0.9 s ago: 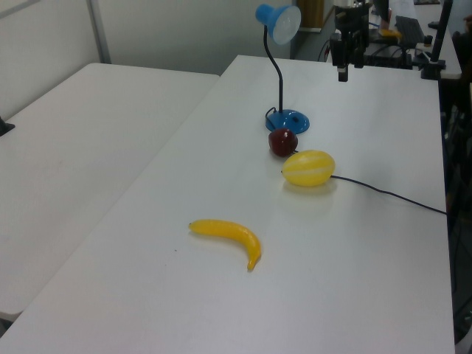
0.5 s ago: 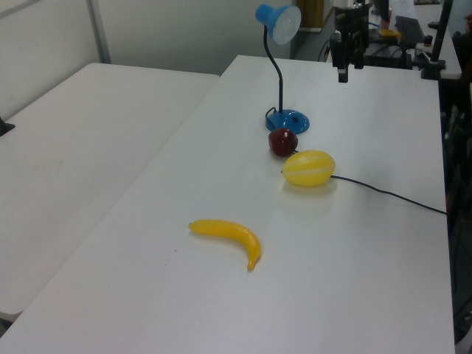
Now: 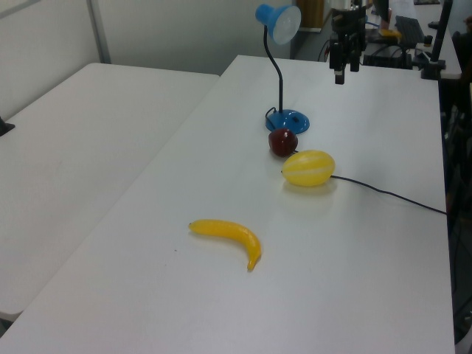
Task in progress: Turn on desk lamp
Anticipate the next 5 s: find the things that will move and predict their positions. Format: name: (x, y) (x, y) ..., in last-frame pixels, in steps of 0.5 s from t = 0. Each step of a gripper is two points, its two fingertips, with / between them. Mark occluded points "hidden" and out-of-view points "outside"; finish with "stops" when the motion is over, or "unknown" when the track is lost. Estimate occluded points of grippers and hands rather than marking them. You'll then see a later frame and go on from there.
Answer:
gripper: (354, 71)/(340, 83) (324, 82)/(319, 85) (304, 87)/(301, 89) (292, 98)/(290, 99) (290, 114)/(287, 115) (292, 113)/(289, 114) (292, 116)/(290, 117) (292, 117)/(291, 117) stops

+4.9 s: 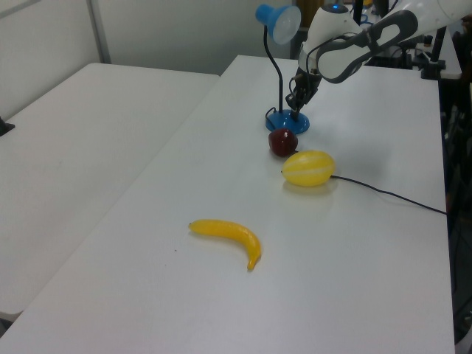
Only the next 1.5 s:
gripper: (294, 116)/(294, 116) (294, 117)/(293, 117) (293, 114)/(293, 114) (315, 94)/(315, 94)

